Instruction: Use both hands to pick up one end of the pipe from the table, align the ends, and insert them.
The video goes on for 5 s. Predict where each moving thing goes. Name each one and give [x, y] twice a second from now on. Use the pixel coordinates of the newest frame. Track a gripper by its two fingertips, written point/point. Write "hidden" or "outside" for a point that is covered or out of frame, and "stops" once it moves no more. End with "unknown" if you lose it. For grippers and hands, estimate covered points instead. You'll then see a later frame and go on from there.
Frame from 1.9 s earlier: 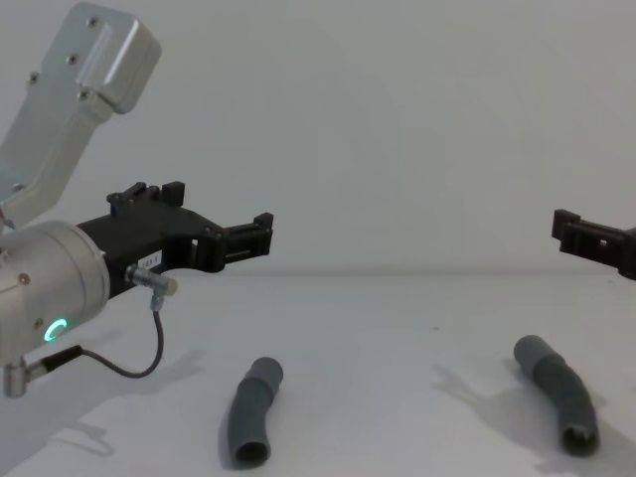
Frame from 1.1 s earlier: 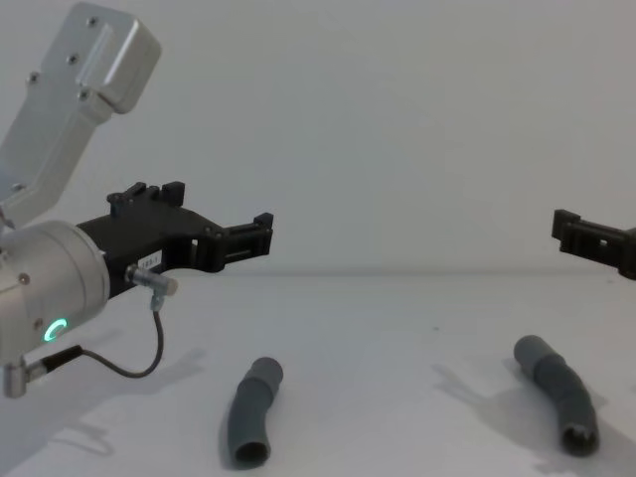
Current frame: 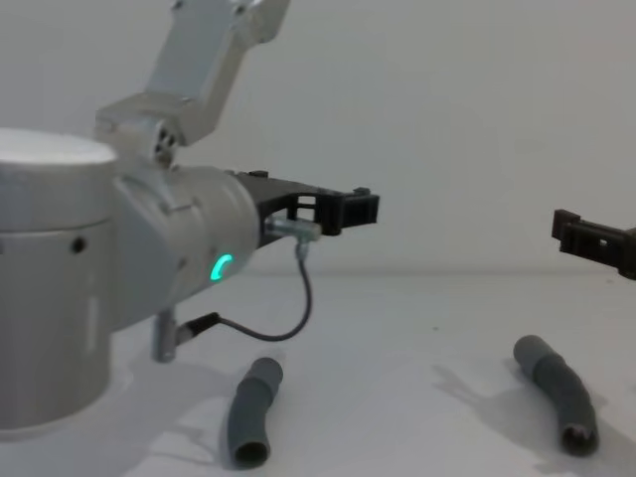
gray hose with white connector: [254, 403] [254, 403] [254, 403] [254, 403] [254, 403] [254, 403] [254, 403] [254, 403] [254, 403] [262, 403] [267, 396]
robot's left gripper: [265, 178]/[360, 198] [267, 201]/[371, 219] [229, 228]/[337, 247] [201, 259]/[306, 278] [215, 313]/[315, 329] [224, 346]/[325, 362] [233, 348]/[332, 366] [234, 366]/[332, 382] [225, 381]/[322, 394] [246, 387]/[304, 394] [260, 384]/[291, 388]

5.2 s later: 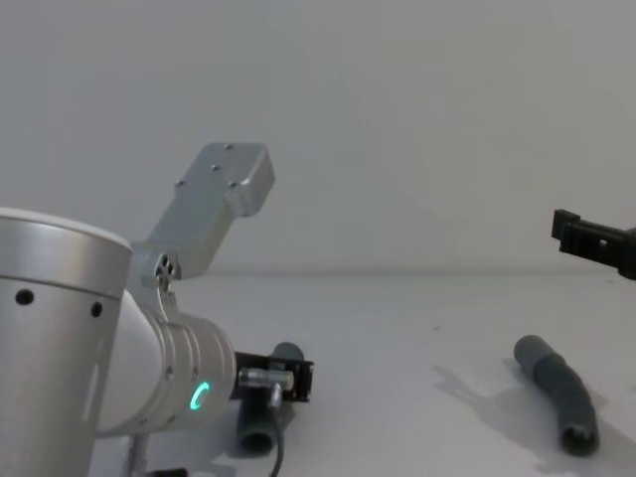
gray hose with white connector: [268, 392] [280, 334] [296, 285] [306, 258] [298, 255] [266, 271] [225, 291] [212, 296] stops
robot's left gripper: [261, 375]/[291, 379] [279, 318]/[308, 324] [301, 271]/[327, 280] [314, 245]/[337, 256] [319, 238]/[335, 251] [297, 261]/[303, 276] [259, 287]/[257, 301] [248, 292]/[245, 306] stops
robot's right gripper: [556, 218]/outside [556, 218]/outside [556, 218]/outside [556, 218]/outside [556, 218]/outside [556, 218]/outside [556, 218]/outside [556, 218]/outside [553, 218]/outside [545, 232]/outside [547, 275]/outside

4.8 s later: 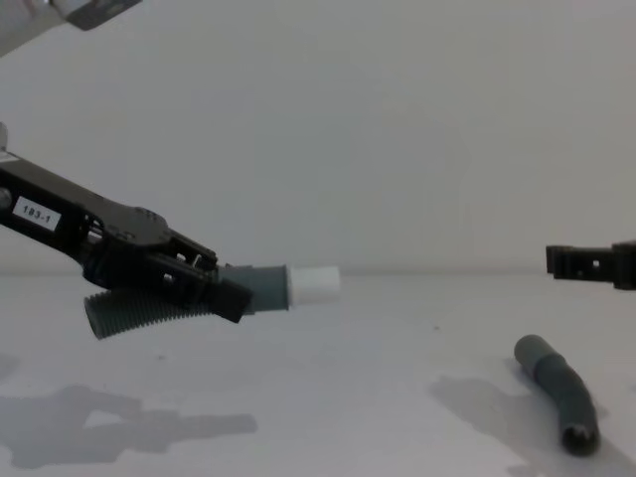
gray hose with gray socket: [563, 391] [563, 391] [563, 391] [563, 391] [563, 391] [563, 391] [563, 391] [566, 390] [576, 395] [574, 393] [556, 344]
robot's right gripper: [549, 254]/outside [536, 297]/[632, 285] [519, 320]/[612, 305] [516, 343]/[604, 325] [511, 357]/[596, 341] [504, 365]/[587, 350] [508, 371]/[589, 355] [529, 370]/[577, 360] [548, 374]/[566, 370] [549, 379]/[566, 374] [527, 326]/[542, 319]

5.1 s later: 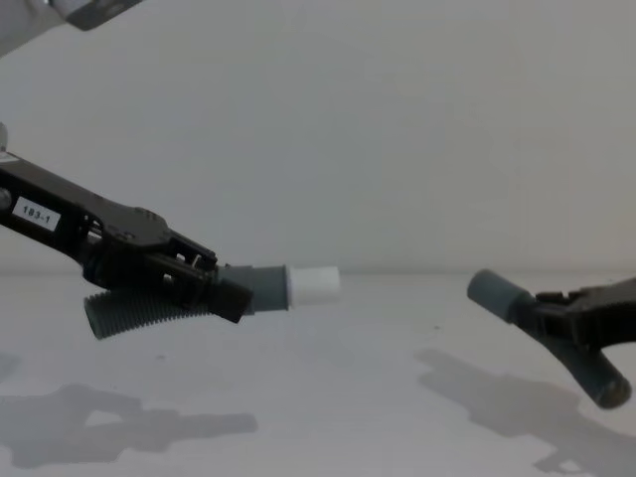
gray hose with gray socket: [552, 332] [528, 278] [523, 246] [524, 219] [544, 221] [568, 231] [543, 234] [529, 247] [515, 272] [490, 285] [477, 289]
robot's right gripper: [521, 312]/[536, 305] [498, 254]/[509, 246] [487, 215]/[494, 204] [497, 195]/[498, 180] [534, 198]/[527, 178] [576, 221]/[559, 195] [544, 223]/[531, 198] [521, 238]/[512, 213] [506, 267]/[497, 242] [473, 282]/[465, 258] [460, 286]/[452, 263]

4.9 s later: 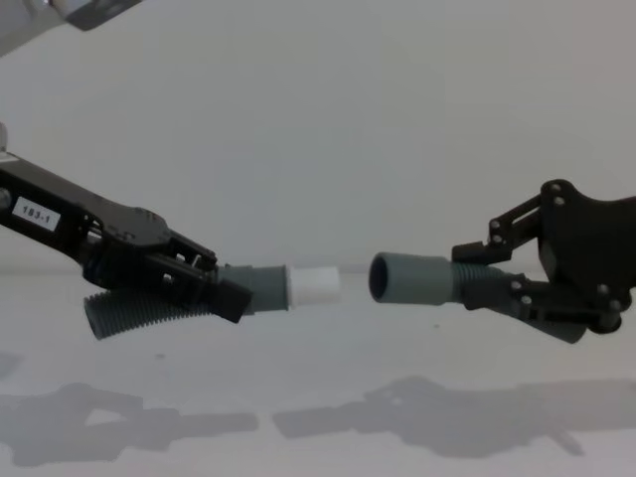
gray hose with gray socket: [478, 289] [473, 288] [468, 293] [461, 294] [451, 295] [444, 297] [437, 296] [428, 293] [423, 287] [418, 278] [411, 269]
robot's right gripper: [461, 286]/[453, 263] [456, 286]/[449, 263] [451, 291]/[444, 268] [444, 292]/[437, 269] [434, 293]/[427, 270] [423, 294]/[416, 270] [416, 293]/[410, 269] [405, 290]/[399, 267] [404, 284]/[398, 261] [397, 267]/[391, 244] [388, 258]/[382, 235]

